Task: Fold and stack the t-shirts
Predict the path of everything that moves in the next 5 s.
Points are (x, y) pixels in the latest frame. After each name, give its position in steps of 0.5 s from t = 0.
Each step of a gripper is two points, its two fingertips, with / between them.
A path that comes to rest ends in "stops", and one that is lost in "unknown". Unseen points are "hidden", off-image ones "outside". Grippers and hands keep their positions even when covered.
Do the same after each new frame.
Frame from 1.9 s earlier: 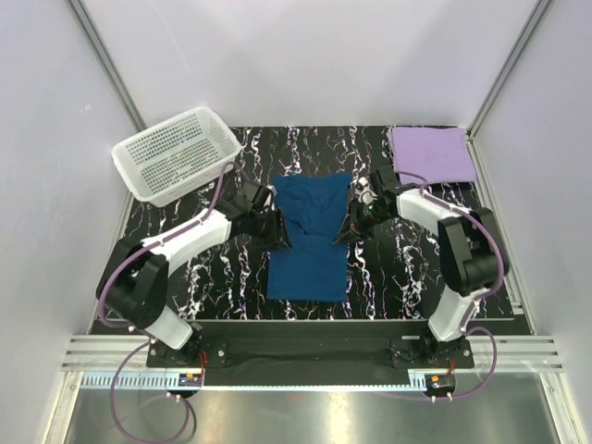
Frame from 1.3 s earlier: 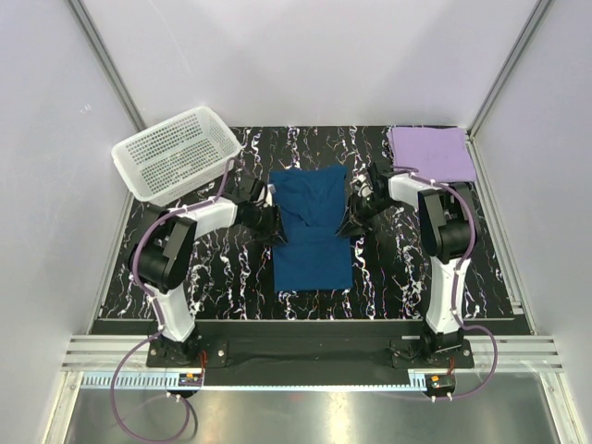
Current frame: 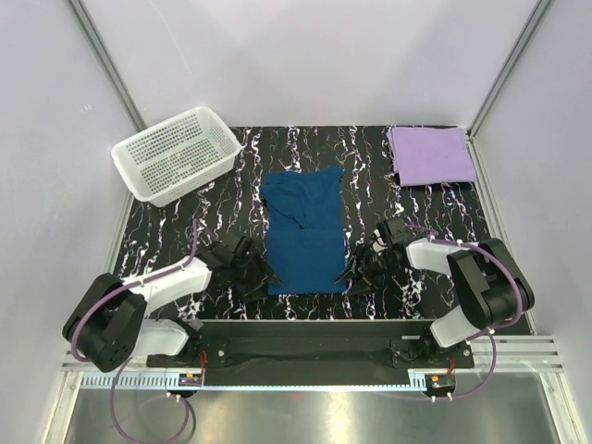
blue t-shirt with cartoon print: (304, 230) (304, 230) (302, 235) (306, 249) (306, 235) (309, 222) (310, 216) stops
robot's left gripper: (266, 297)/(281, 284) (271, 295)/(276, 290) (268, 295)/(268, 295) (265, 312)/(265, 312) (264, 230)/(264, 230) (273, 199)/(273, 199) (254, 183)/(266, 177) (285, 189)/(290, 187) (280, 194)/(284, 192) (275, 187)/(286, 183) (268, 225)/(281, 222)
robot's right gripper: (337, 282)/(348, 294) (339, 285)/(343, 289) (340, 289)/(340, 289) (349, 310)/(349, 310) (339, 235)/(339, 235) (337, 199)/(337, 199) (342, 180)/(357, 190) (326, 182)/(327, 182) (327, 177)/(330, 180) (338, 162)/(353, 176) (339, 178)/(356, 189)

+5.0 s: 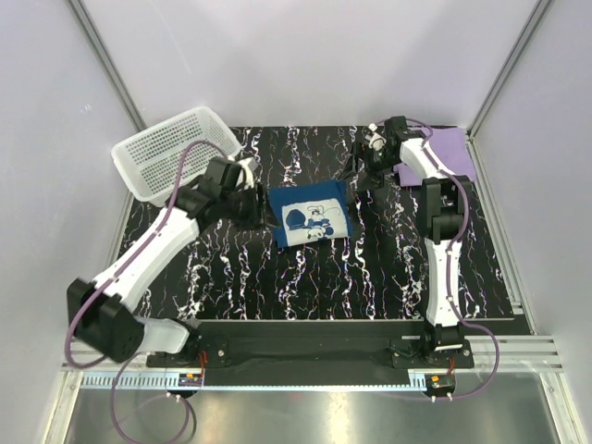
blue t-shirt with cartoon print: (310, 214) (304, 217) (301, 217) (315, 205) (344, 186) (390, 163) (403, 155) (411, 148) (417, 148) (422, 152) (425, 154)
robot's left gripper: (265, 227)/(279, 224) (248, 251)/(263, 247) (240, 248)/(256, 243) (238, 255)/(254, 249) (244, 262)/(259, 257) (256, 265)/(270, 259) (260, 265)/(274, 259) (261, 264)/(275, 259) (261, 264)/(274, 259) (264, 266)/(277, 260) (269, 258)/(282, 252)
robot's right gripper: (339, 179)/(356, 189) (330, 189)/(346, 196) (322, 201)/(322, 201) (339, 181)/(339, 181) (363, 158)/(363, 158) (399, 130)/(399, 130) (407, 123)/(407, 123) (415, 114)/(415, 114) (426, 116)/(426, 116) (433, 122)/(433, 122) (451, 128)/(451, 128)

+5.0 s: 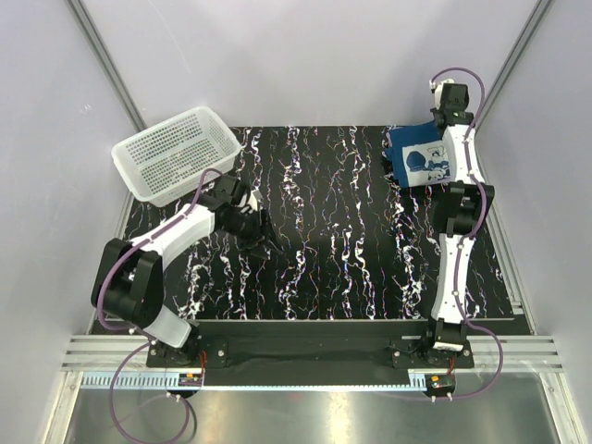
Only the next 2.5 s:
robot's left gripper: (269, 257)/(282, 252) (269, 258)/(282, 252) (263, 249)/(277, 242) (252, 278)/(263, 268) (248, 288)/(257, 278) (267, 281)/(267, 273)
robot's right gripper: (451, 129)/(451, 129) (444, 126)/(472, 120) (425, 69)/(463, 72) (368, 215)/(384, 227) (362, 278)/(365, 291) (362, 279)/(366, 290)

